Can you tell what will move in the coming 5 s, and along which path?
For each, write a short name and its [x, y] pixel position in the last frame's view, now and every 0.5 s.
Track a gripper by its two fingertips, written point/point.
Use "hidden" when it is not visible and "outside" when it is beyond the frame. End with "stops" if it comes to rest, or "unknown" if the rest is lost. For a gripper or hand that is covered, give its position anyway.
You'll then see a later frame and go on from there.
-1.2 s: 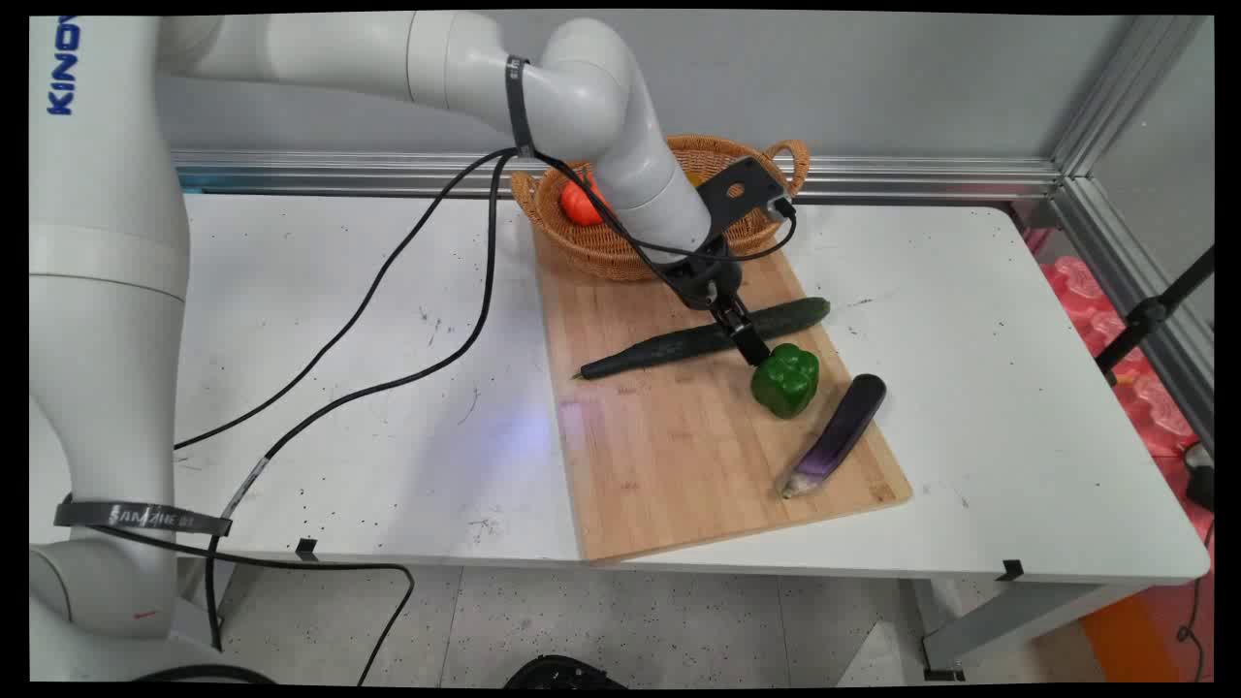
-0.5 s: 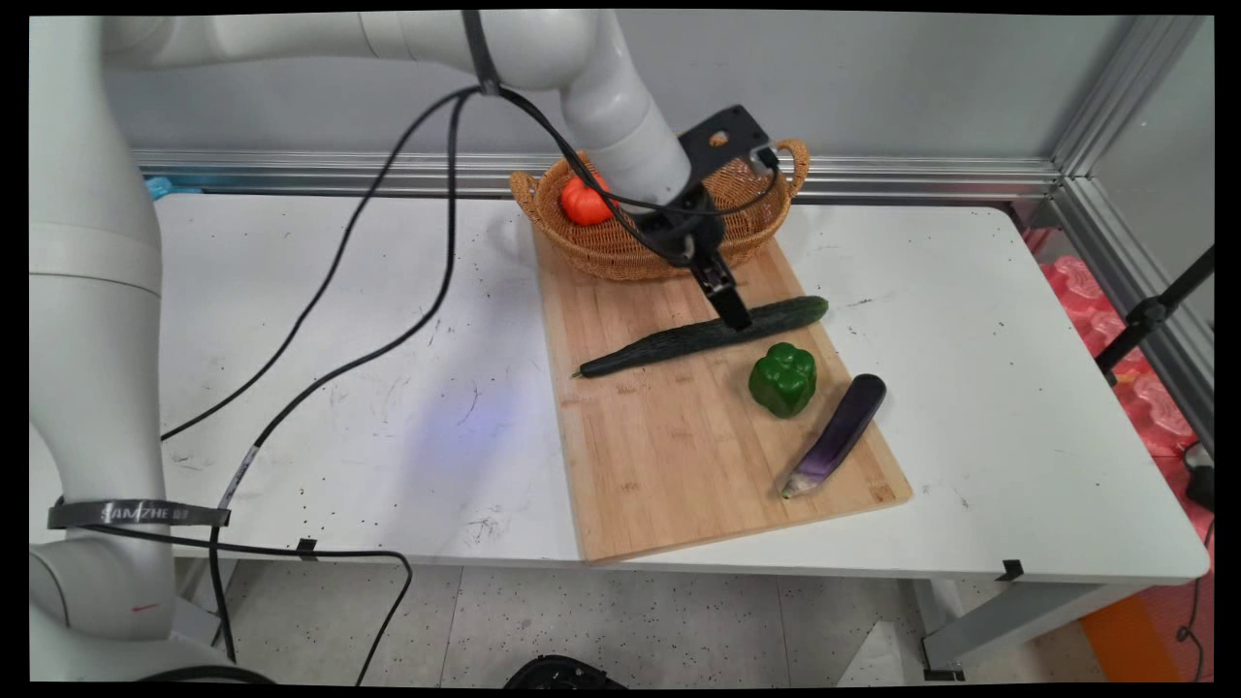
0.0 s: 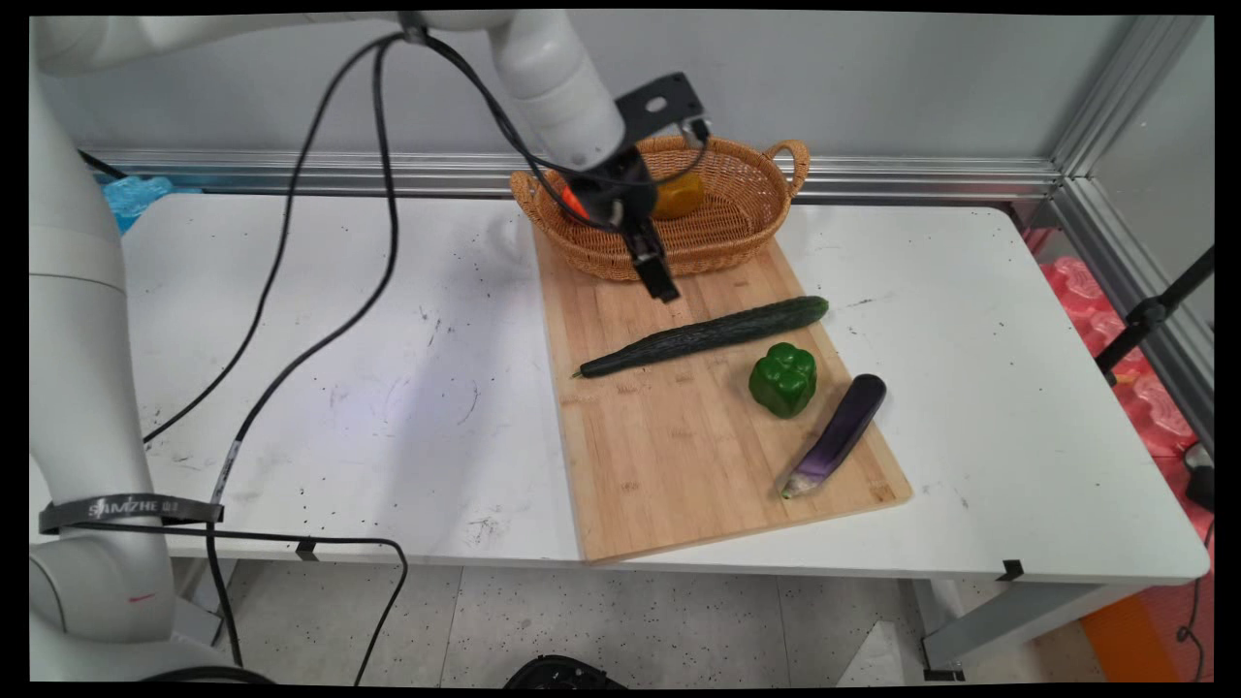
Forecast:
yellow-brown potato: [677, 194] [677, 194] [677, 194] [677, 194] [677, 194] [677, 194] [677, 194] [677, 194] [678, 193] [684, 187] [721, 180]
black robot gripper: [669, 299]/[657, 277] [637, 244]/[627, 226] [644, 199]/[633, 183] [653, 181]/[642, 165] [661, 184]/[650, 168] [671, 191]/[660, 175] [681, 198]/[669, 182] [687, 204]/[675, 186] [691, 203]/[680, 185] [700, 196]/[686, 179] [740, 189]/[724, 172]

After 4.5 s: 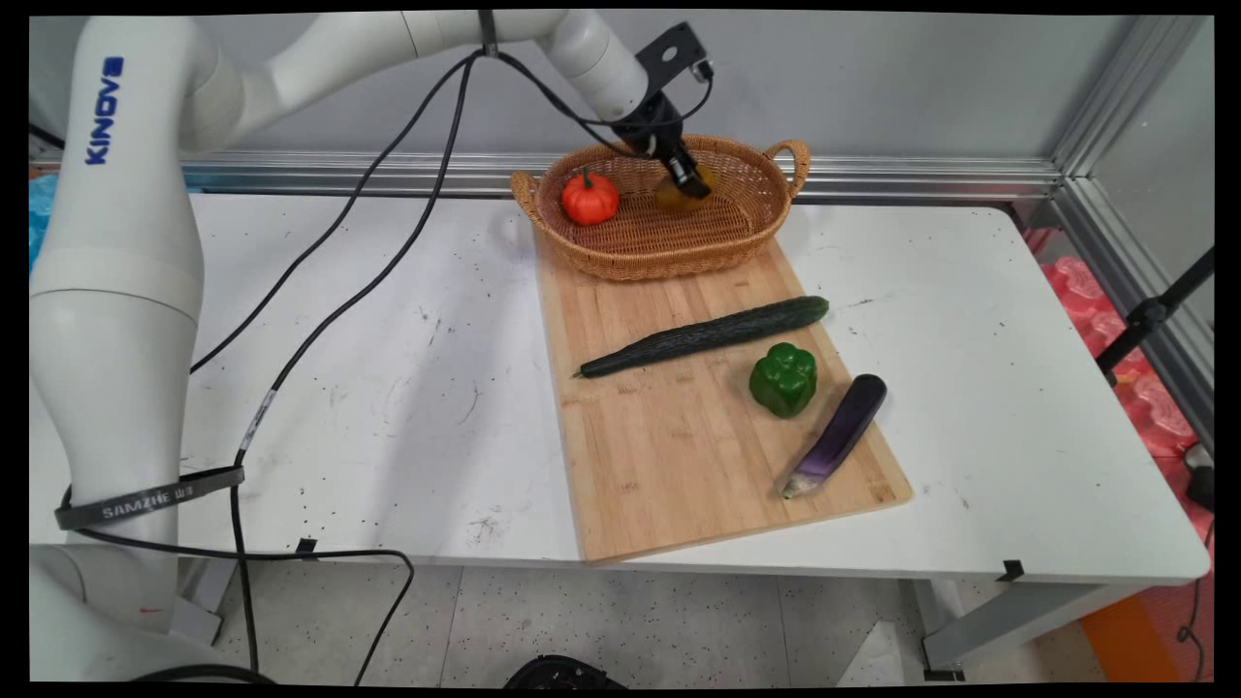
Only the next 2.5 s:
yellow-brown potato: [685, 186] [723, 180] [763, 182] [760, 221] [725, 284] [696, 340]
black robot gripper: [700, 196]/[686, 178] [742, 189]/[726, 171] [785, 189]/[768, 171] [782, 229]/[765, 209] [742, 295]/[728, 271] [708, 354]/[697, 326]

